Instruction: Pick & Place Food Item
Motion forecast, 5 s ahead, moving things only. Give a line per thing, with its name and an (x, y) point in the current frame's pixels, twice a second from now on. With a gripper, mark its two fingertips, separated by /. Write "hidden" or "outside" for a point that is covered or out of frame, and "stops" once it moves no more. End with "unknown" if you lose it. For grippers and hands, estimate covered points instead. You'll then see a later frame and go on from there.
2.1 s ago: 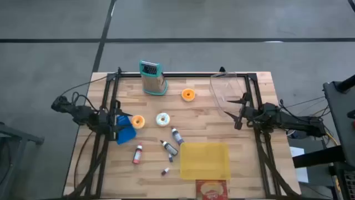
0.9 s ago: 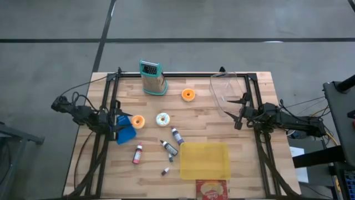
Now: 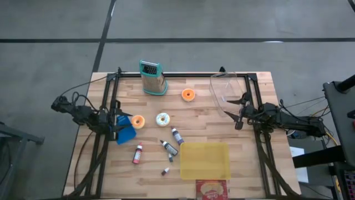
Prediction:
robot's right gripper: (224, 111)/(226, 102) (224, 111)/(226, 102) (224, 112)/(226, 102) (224, 112)/(226, 102) (226, 111)/(228, 101) (217, 111)/(218, 101) (194, 116)/(194, 106) (181, 121)/(181, 112) (175, 128)/(178, 121) (174, 126)/(179, 120) (176, 129)/(181, 123)

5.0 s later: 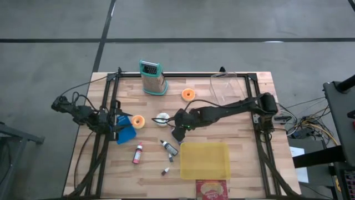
robot's right gripper: (176, 129)/(181, 123) (176, 132)/(180, 126) (174, 135)/(178, 129) (174, 135)/(178, 129) (173, 137)/(177, 130) (174, 138)/(177, 132) stops

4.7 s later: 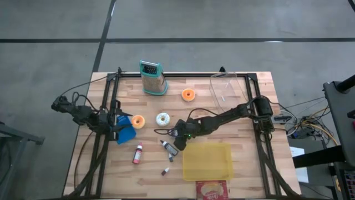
purple food coloring bottle: (177, 136) (177, 134) (183, 125) (193, 111) (209, 95) (222, 82) (225, 78) (222, 79) (219, 81) (219, 84) (220, 88)
robot's right gripper: (176, 138)/(178, 134) (175, 137)/(177, 133) (178, 128)/(180, 125) (195, 112)/(199, 109) (209, 97)/(213, 95) (221, 82)/(225, 80) (221, 78)/(225, 77) (218, 83)/(222, 81) (220, 84)/(224, 83) (219, 88)/(223, 87) (219, 92)/(223, 91)

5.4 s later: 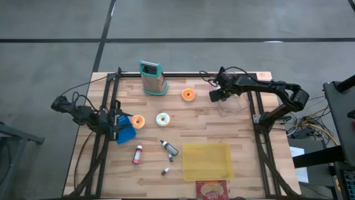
robot's right gripper: (218, 95)/(222, 94) (217, 95)/(221, 94) (218, 89)/(222, 88) (224, 92)/(227, 91) (223, 94)/(227, 93) (223, 94)/(227, 93) (222, 95)/(228, 93) (222, 95)/(229, 93) (221, 94)/(230, 92) (222, 94)/(229, 92) (221, 90)/(228, 88)

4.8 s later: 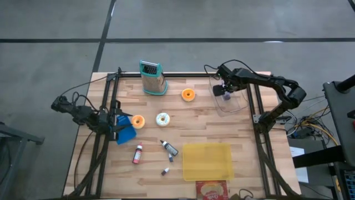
robot's right gripper: (222, 92)/(229, 90) (219, 84)/(226, 82) (218, 76)/(225, 74) (207, 85)/(213, 80) (196, 100)/(200, 94) (180, 114)/(183, 108) (176, 127)/(178, 120) (174, 132)/(176, 126) (172, 138)/(175, 132) (168, 142)/(172, 135) (167, 149)/(172, 143)

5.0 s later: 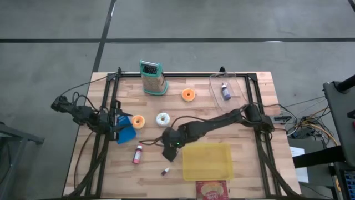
black food coloring bottle: hidden hidden hidden (170, 148) (170, 149) (170, 149) (170, 149) (170, 149) (170, 147) (170, 142) (174, 134)
robot's right gripper: (167, 149)/(172, 143) (167, 150)/(171, 144) (167, 148)/(172, 142) (167, 152)/(171, 146) (167, 154)/(171, 148) (168, 154)/(171, 149) (168, 153)/(171, 150) (169, 151)/(171, 148) (167, 149)/(169, 145) (165, 144)/(167, 140) (171, 137)/(173, 133)

